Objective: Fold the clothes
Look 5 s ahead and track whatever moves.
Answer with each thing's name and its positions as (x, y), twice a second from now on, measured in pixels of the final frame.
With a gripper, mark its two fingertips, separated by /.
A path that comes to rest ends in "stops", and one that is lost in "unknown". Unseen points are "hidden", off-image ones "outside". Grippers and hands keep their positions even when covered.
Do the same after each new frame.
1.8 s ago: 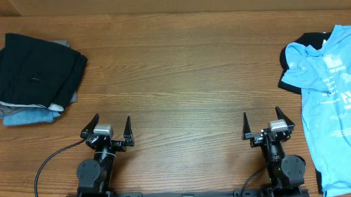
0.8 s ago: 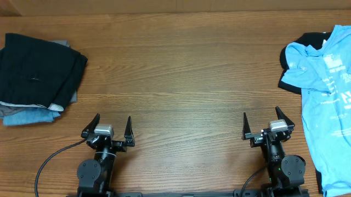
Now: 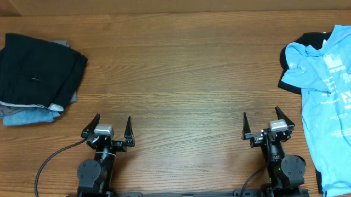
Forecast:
robot's right gripper: (244, 114)/(275, 108) (244, 114)/(275, 108) (244, 114)/(275, 108) (244, 114)/(275, 108) (244, 114)/(275, 108) (244, 113)/(274, 109) (262, 111)/(293, 108) (280, 98)/(317, 99) (291, 70)/(318, 82) (326, 70)/(342, 85) (320, 77)/(331, 91)

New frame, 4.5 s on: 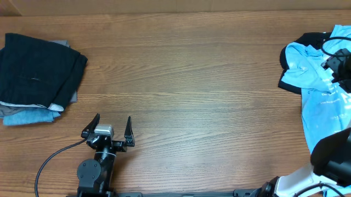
light blue t-shirt: (330, 101) (330, 101) (329, 102) (329, 102) (330, 101) (290, 102) (223, 105) (182, 111) (173, 114) stops
robot's left gripper: (100, 115)/(129, 117) (100, 115)/(129, 117) (100, 115)/(129, 117) (100, 115)/(129, 117) (100, 115)/(129, 117) (100, 115)/(129, 117) (100, 115)/(129, 117) (100, 115)/(129, 117) (100, 115)/(129, 117) (107, 112)/(136, 119) (101, 136)/(132, 137)
robot's right gripper: (326, 70)/(342, 85) (320, 77)/(331, 91) (320, 86)/(327, 99) (321, 90)/(323, 94) (331, 83)/(332, 83) (347, 52)/(347, 52) (281, 33)/(281, 33) (197, 41)/(198, 41) (207, 45)/(207, 45) (210, 51)/(210, 51) (212, 48)/(212, 47)

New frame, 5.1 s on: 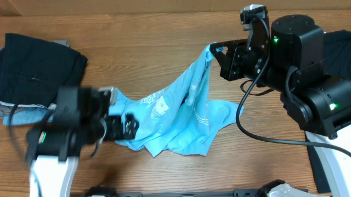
light blue t-shirt: (175, 114) (177, 112) (178, 111) (180, 109) (184, 106) (190, 103) (190, 103) (191, 103) (195, 101) (188, 101) (182, 100)
robot's left gripper: (109, 126)/(138, 124) (140, 101)/(166, 113) (147, 103)/(172, 114) (156, 113)/(180, 128) (150, 113)/(176, 124) (147, 117)/(172, 127) (150, 119)/(174, 128) (166, 116)/(169, 117) (144, 72)/(144, 72) (88, 54)/(89, 54) (55, 52)/(56, 52)
robot's right gripper: (212, 48)/(212, 48) (217, 44)/(217, 44) (218, 33)/(219, 33) (205, 30)/(205, 30) (225, 32)/(225, 32) (222, 32)/(222, 32) (222, 34)/(222, 34) (222, 34)/(222, 34) (227, 45)/(228, 45) (258, 46)/(258, 46) (319, 52)/(319, 52)

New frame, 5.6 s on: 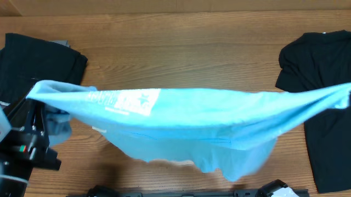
light blue t-shirt: (189, 123) (186, 133) (184, 117) (183, 113) (182, 110) (182, 110) (182, 110) (180, 109) (175, 107) (171, 105) (171, 105)
robot's left gripper: (42, 86)/(42, 86) (56, 110)/(56, 110) (80, 77)/(80, 77) (114, 8)/(145, 9) (88, 55)/(117, 50) (122, 87)/(122, 87) (152, 98)/(152, 98) (151, 102)/(151, 102) (140, 98)/(140, 98) (121, 91)/(127, 90) (115, 85)/(121, 83)
robot's right gripper: outside outside (316, 71)/(316, 71) outside (267, 35)/(280, 37) (251, 83)/(251, 83) (240, 101)/(240, 101) (228, 102)/(228, 102) (228, 92)/(228, 92) (232, 70)/(232, 70) (243, 85)/(243, 85)

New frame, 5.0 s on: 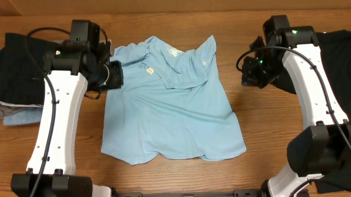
robot's left gripper: (115, 85)/(121, 83) (125, 125)/(125, 125) (132, 137)/(132, 137) (134, 142)/(134, 142) (137, 146)/(139, 145) (139, 161)/(141, 161) (129, 150)/(129, 150) (126, 152)/(129, 151) (128, 152)/(128, 152) (130, 150)/(130, 149) (129, 150)/(130, 150)
robot's right gripper: (243, 85)/(243, 85) (244, 115)/(244, 115) (238, 131)/(238, 131) (237, 132)/(237, 132) (238, 149)/(238, 149) (242, 156)/(242, 156) (238, 140)/(238, 140) (234, 144)/(234, 144) (230, 138)/(230, 138) (226, 139)/(226, 139) (239, 144)/(239, 144)

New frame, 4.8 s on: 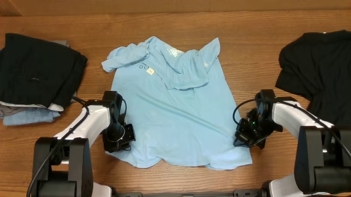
robot's left gripper: (129, 150)/(130, 150) (128, 156)/(129, 156) (128, 142)/(128, 142) (113, 87)/(139, 81) (109, 87)/(135, 81) stops
robot's right gripper: (235, 145)/(235, 145) (244, 142)/(244, 142) (248, 121)/(248, 121) (207, 89)/(220, 89) (193, 80)/(203, 80) (197, 80)/(207, 81) (202, 78)/(212, 79) (204, 78)/(206, 78) (195, 55)/(195, 55) (205, 20)/(205, 20) (233, 20)/(233, 20)

